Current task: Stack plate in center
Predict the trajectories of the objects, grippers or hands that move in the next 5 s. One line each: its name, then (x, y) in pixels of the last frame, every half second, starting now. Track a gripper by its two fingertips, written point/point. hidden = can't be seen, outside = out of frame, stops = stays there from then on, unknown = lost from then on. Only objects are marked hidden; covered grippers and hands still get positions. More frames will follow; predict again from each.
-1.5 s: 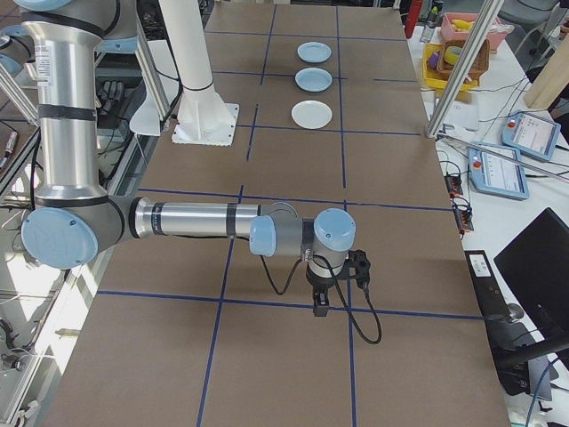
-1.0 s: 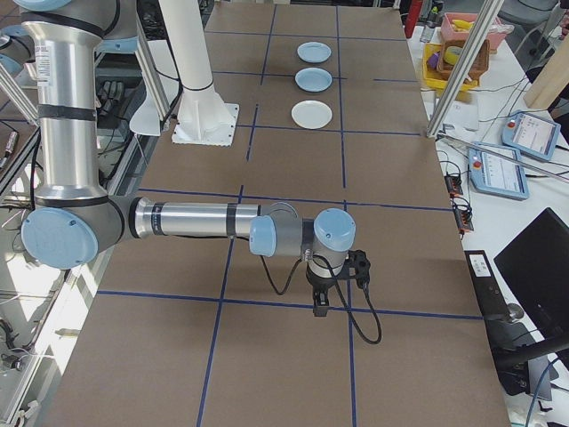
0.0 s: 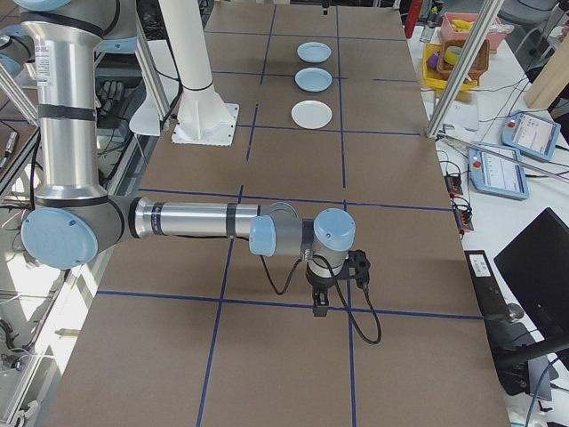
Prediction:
light blue plate: (314, 52) (314, 52) (314, 52) (314, 51) (313, 46) (313, 41) (316, 44) (322, 52) (319, 68) (316, 74) (314, 74)
left gripper: (325, 15)/(325, 12) (321, 28)/(321, 24) (317, 40)/(317, 36) (314, 47)/(314, 43) (314, 41)/(314, 38) (314, 35)/(314, 33) (316, 37)/(316, 35) (321, 44)/(321, 42) (317, 59)/(317, 58) (314, 66)/(314, 64) (312, 65)/(312, 63)

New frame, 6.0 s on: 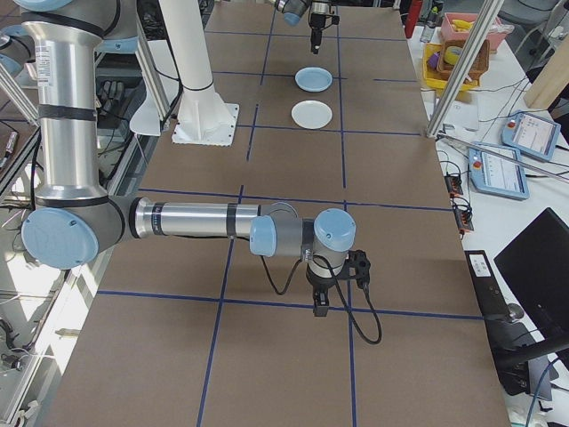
white plate: (311, 114) (311, 114) (311, 114) (311, 114) (311, 114) (311, 114) (312, 112) (315, 104) (317, 96) (319, 88) (320, 80)
left gripper: (316, 54)/(316, 50) (314, 51)/(314, 47) (310, 69)/(310, 64) (308, 86)/(308, 81) (308, 93)/(308, 89) (309, 101)/(309, 97) (310, 103)/(310, 101) (313, 94)/(313, 92) (315, 86)/(315, 84) (318, 77)/(318, 76) (320, 70)/(320, 68)

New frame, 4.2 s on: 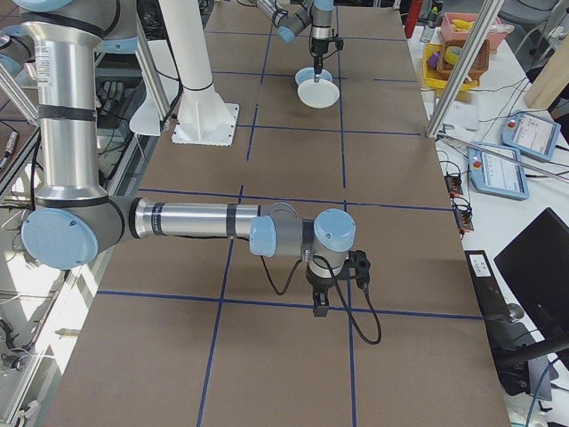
white plate: (318, 93) (319, 85) (320, 77) (318, 76) (315, 77) stops
left gripper: (317, 82)/(317, 80) (319, 74)/(319, 72) (321, 66)/(321, 64) (321, 64)/(321, 61) (320, 63)/(320, 59) (321, 60)/(321, 56) (325, 52)/(325, 47) (329, 43)/(329, 38) outside outside outside

